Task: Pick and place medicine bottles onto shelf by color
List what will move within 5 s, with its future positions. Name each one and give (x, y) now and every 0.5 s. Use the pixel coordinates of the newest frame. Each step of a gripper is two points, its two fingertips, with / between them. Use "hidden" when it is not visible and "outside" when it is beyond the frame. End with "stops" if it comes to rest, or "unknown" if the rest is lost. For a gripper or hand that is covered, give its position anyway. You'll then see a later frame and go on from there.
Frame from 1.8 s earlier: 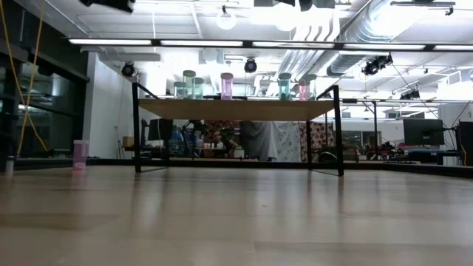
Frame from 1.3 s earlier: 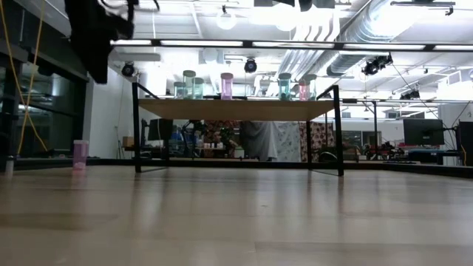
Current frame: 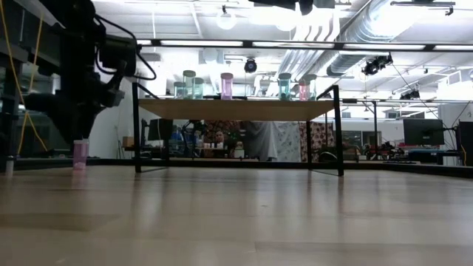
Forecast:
pink medicine bottle: (81, 154) (81, 154) (81, 154) (79, 155) (97, 129) (119, 95) (140, 67) (167, 72) (168, 88) stops
robot's left gripper: (84, 137)/(70, 143) (89, 142)/(74, 147) (87, 145)/(74, 148) (86, 145)/(76, 148) (85, 144)/(79, 146) (118, 90)/(117, 93) (139, 57)/(138, 58) (169, 65)/(167, 64) (170, 82)/(167, 83) (170, 82)/(166, 83) (170, 79)/(162, 80)

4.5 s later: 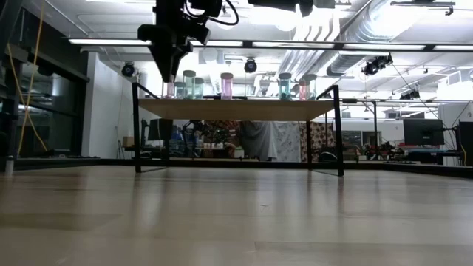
robot's left gripper: (170, 82)/(166, 83) (170, 79)/(162, 80) (184, 22)/(185, 16) outside (142, 17)/(138, 6) (133, 31)/(133, 31) (128, 57)/(128, 57) (127, 53)/(127, 53) stops
robot's right gripper: outside outside outside/(248, 1) outside/(248, 1) outside outside outside/(274, 6) (333, 26)/(333, 27) (359, 16)/(358, 17) (373, 27)/(373, 27) (377, 57)/(377, 57)

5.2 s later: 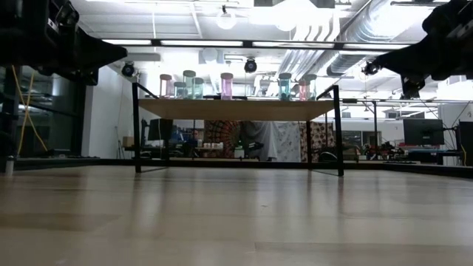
robot's left gripper: (127, 53)/(127, 53) (121, 72)/(121, 72) (116, 64)/(116, 64) (116, 49)/(116, 49) stops
robot's right gripper: (377, 61)/(377, 61) (375, 62)/(375, 62) (375, 62)/(375, 62) (362, 72)/(362, 72) (361, 75)/(361, 75) (361, 75)/(361, 75) (366, 67)/(366, 67) (372, 65)/(372, 65) stops

